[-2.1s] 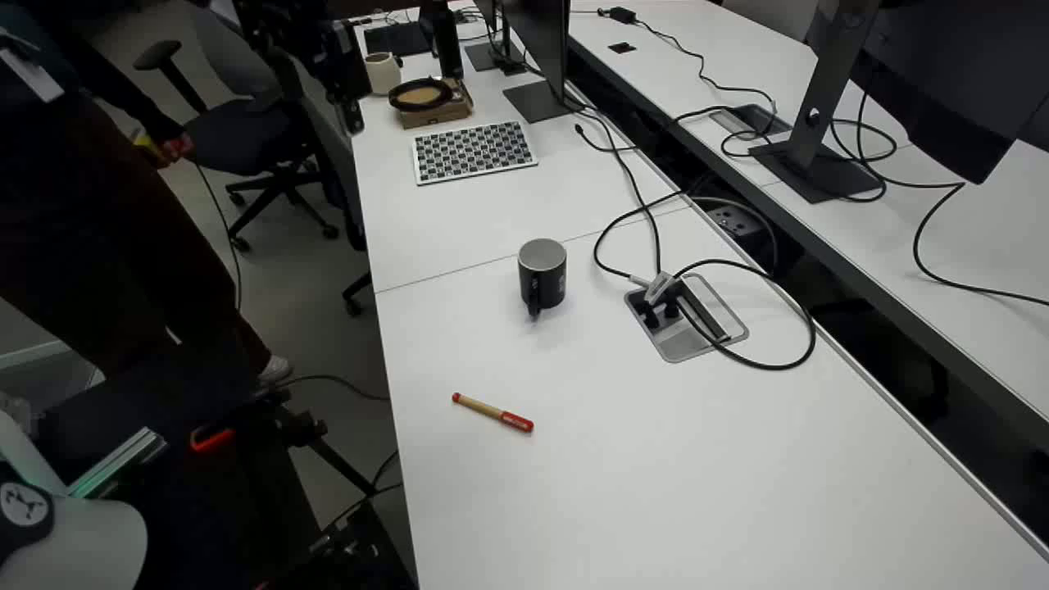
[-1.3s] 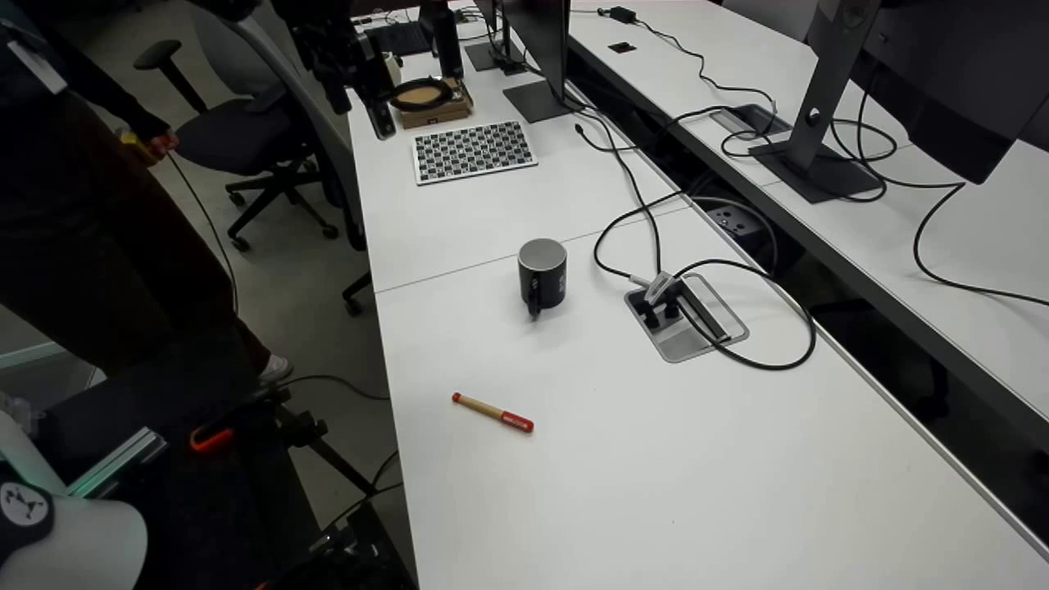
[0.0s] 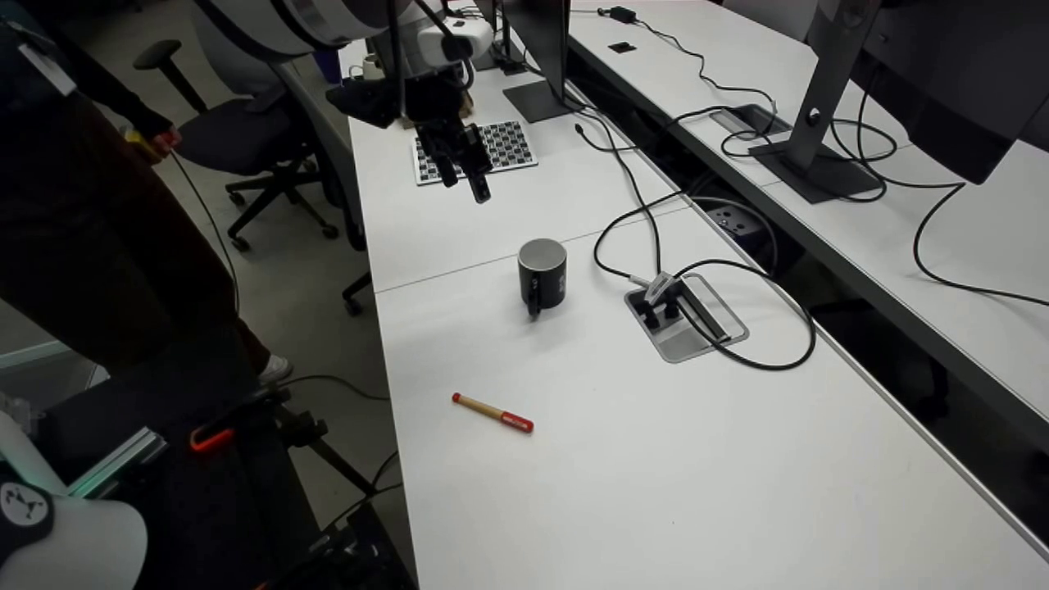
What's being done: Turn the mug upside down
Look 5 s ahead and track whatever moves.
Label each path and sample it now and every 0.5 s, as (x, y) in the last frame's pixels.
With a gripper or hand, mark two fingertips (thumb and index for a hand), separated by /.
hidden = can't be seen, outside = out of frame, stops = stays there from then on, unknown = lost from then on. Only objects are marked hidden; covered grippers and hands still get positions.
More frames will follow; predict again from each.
black mug: (543, 275) (543, 275) (543, 275) (543, 275) (543, 275) (543, 275) (543, 275) (541, 274) (535, 268) (525, 260) (520, 250)
hand on the left: outside outside outside outside outside (1, 167)/(19, 189) (4, 165)/(35, 188) (6, 175)/(27, 200) (0, 167)/(13, 188) outside (0, 213)/(17, 232)
gripper: (486, 199)/(456, 184) (489, 194)/(458, 178) (497, 202)/(466, 182) (523, 226)/(492, 209) (528, 248)/(500, 227) (525, 260)/(499, 237) (534, 245)/(506, 225) (532, 254)/(517, 243) (527, 251)/(525, 249) (517, 238)/(515, 236) (516, 228)/(514, 225)

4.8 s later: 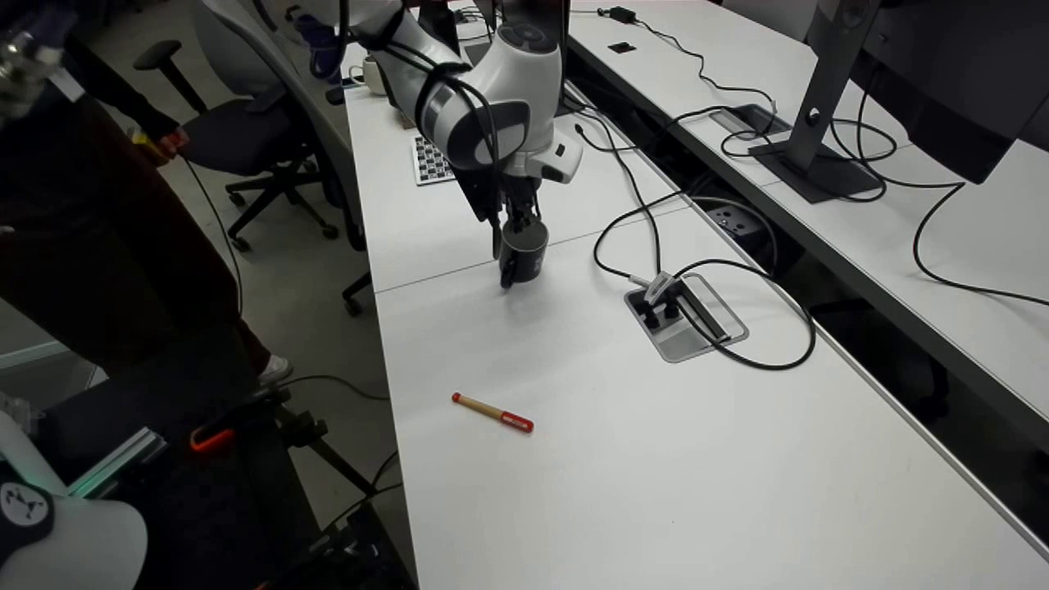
gripper: (517, 231)/(515, 228) (514, 225)/(513, 221) (519, 224)/(518, 220) (515, 213)/(515, 208) (518, 213)/(518, 208) (518, 213)/(518, 208) (516, 215)/(516, 210) (535, 221)/(535, 217) (535, 226)/(536, 221) stops

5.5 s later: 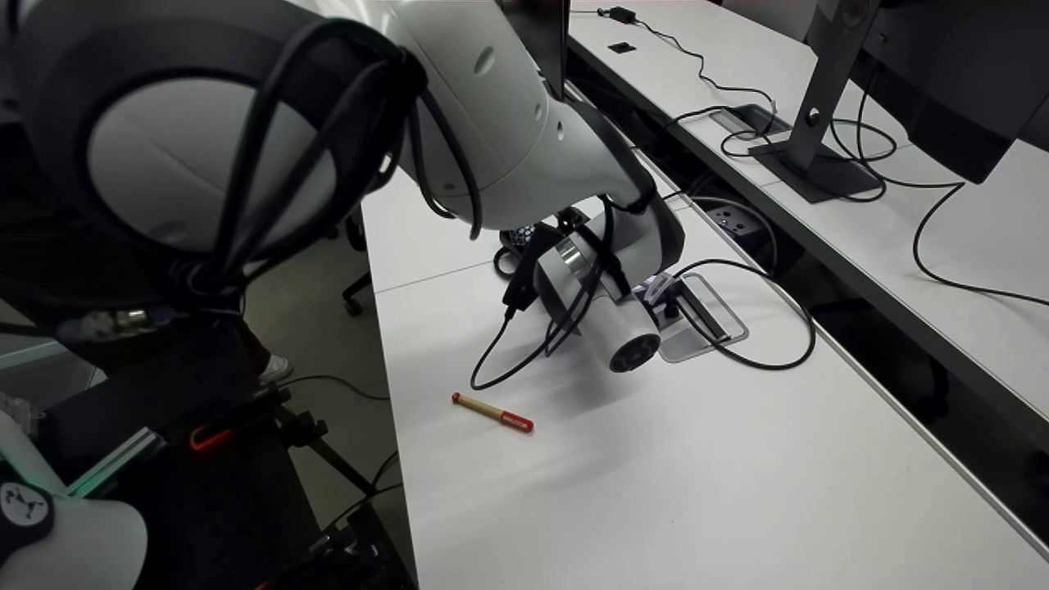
gripper: (536, 246)/(551, 214) (540, 256)/(559, 215) (555, 260)/(574, 217) (570, 253)/(588, 208) (577, 235)/(588, 185) (573, 211)/(569, 159) (564, 196)/(550, 144) (534, 207)/(519, 158) (522, 222)/(502, 177) (509, 232)/(481, 194) (463, 223)/(432, 181)

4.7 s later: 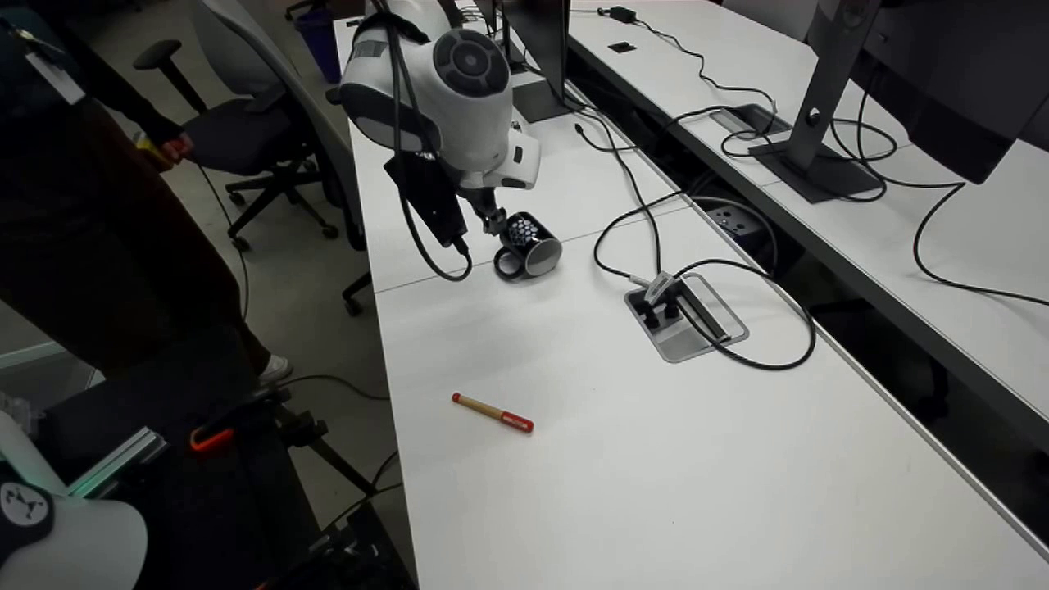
hand on the left: outside outside outside outside outside outside outside outside outside (2, 86)/(23, 102) (8, 103)/(44, 120)
gripper: (487, 229)/(457, 190) (462, 222)/(433, 181) (488, 218)/(458, 180) (502, 222)/(469, 186) (498, 219)/(474, 193) (504, 220)/(471, 185) (504, 218)/(470, 183) (519, 220)/(484, 190) (524, 232)/(491, 205) (522, 238)/(490, 213) (489, 238)/(459, 209)

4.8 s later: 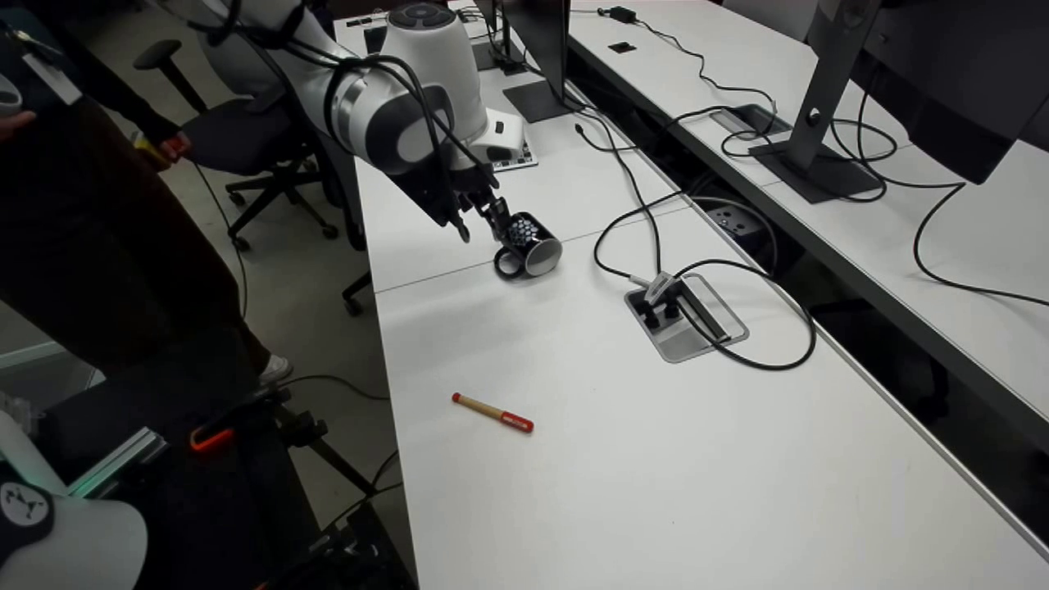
hand on the left: (5, 98)/(36, 115) (14, 108)/(55, 126) (21, 114)/(74, 124) (33, 122)/(86, 132) (39, 129)/(95, 141) (46, 142)/(103, 153) (45, 146)/(101, 159) (39, 144)/(95, 160) (39, 137)/(98, 154) (39, 142)/(93, 162) (37, 140)/(91, 160)
gripper: (500, 236)/(469, 210) (494, 248)/(464, 220) (501, 255)/(470, 229) (502, 248)/(469, 224) (503, 253)/(471, 229) (509, 257)/(478, 232) (516, 264)/(486, 239) (520, 270)/(490, 245) (517, 269)/(487, 245) (513, 268)/(489, 250) (510, 264)/(502, 258)

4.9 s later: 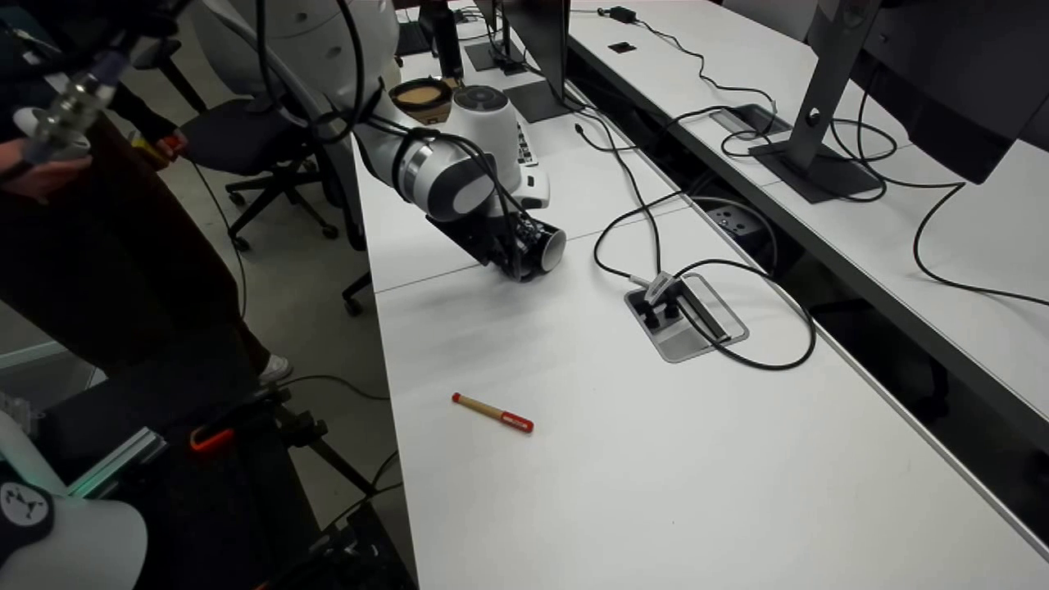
black mug: (533, 246) (534, 244) (526, 238) (525, 231) (524, 227) (524, 224) (526, 224) (523, 227) hidden hidden hidden
hand on the left: (38, 141)/(92, 161) (35, 138)/(89, 158) (31, 126)/(62, 167) (31, 143)/(71, 168) (24, 154)/(63, 179) (13, 161)/(46, 193) outside outside outside outside outside
gripper: (511, 267)/(499, 258) (509, 261)/(504, 257) (498, 248)/(494, 243) (495, 231)/(491, 225) (492, 224)/(489, 217) (497, 221)/(495, 213) (503, 219)/(501, 212) (498, 216)/(497, 209) (502, 214)/(503, 206) (497, 216)/(497, 208) (493, 218)/(493, 210)

